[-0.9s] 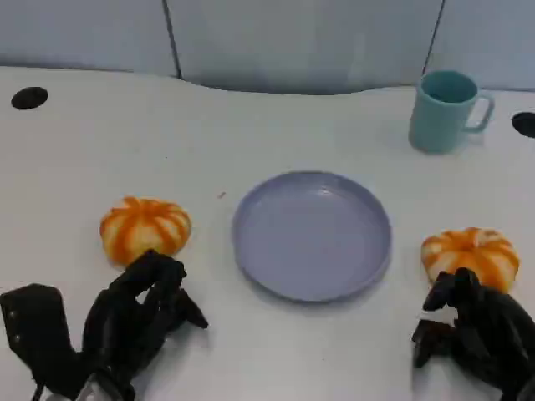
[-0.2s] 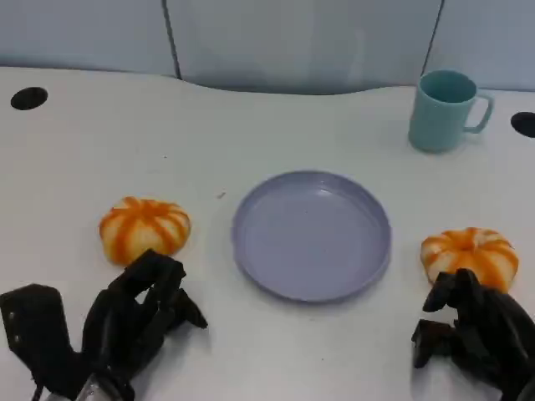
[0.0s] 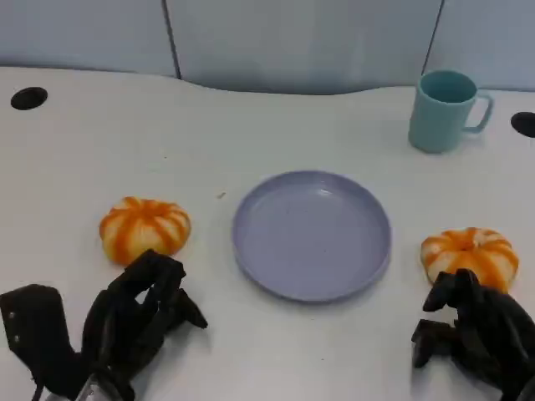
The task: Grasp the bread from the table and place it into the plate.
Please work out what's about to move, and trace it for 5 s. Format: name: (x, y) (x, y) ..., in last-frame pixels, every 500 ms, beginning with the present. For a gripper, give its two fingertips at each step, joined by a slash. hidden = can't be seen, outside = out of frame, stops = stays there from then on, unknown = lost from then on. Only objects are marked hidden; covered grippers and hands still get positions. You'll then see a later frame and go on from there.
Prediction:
orange-striped ring bread: (145, 231) (145, 231) (145, 231) (145, 231) (145, 231) (145, 231) (146, 230) (150, 226) (157, 221) (164, 217) (191, 180)
left gripper: (206, 325)/(183, 273) (206, 283)/(209, 238) (177, 285)/(193, 187) (151, 278)/(188, 181) (132, 267)/(185, 177) (133, 255)/(183, 182) (137, 253)/(179, 196) (143, 250)/(172, 203) (150, 249)/(175, 202) (157, 247)/(177, 201) (185, 216)/(200, 165)
right gripper: (417, 365)/(426, 309) (414, 363)/(424, 307) (410, 359)/(419, 303) (409, 359)/(418, 303) (408, 361)/(417, 304) (409, 367)/(417, 310) (412, 372)/(420, 315) (416, 383)/(424, 325) (415, 378)/(423, 320) (414, 374)/(423, 316) (415, 373)/(424, 316)

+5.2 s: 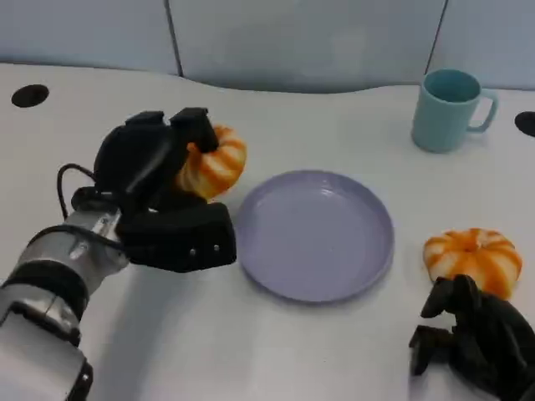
orange-striped ring bread: (204, 163) (283, 171) (296, 190) (310, 208) (312, 222) (306, 233) (300, 244) stops
left gripper: (198, 200)/(211, 148) (266, 206)/(293, 159) (275, 218)/(309, 178) (283, 229)/(325, 196) (283, 232)/(321, 190) (276, 230)/(303, 167) (269, 228)/(285, 144) (246, 265)/(253, 190) (232, 297)/(206, 244) (216, 322)/(193, 271) (217, 314)/(193, 263)
right gripper: (415, 373)/(424, 316) (413, 371)/(420, 314) (409, 374)/(417, 317) (405, 377)/(414, 319) (404, 378)/(412, 320) (403, 378)/(412, 320) (403, 378)/(412, 321) (404, 380)/(413, 321) (406, 381)/(413, 322) (409, 377)/(416, 319) (419, 368)/(426, 311)

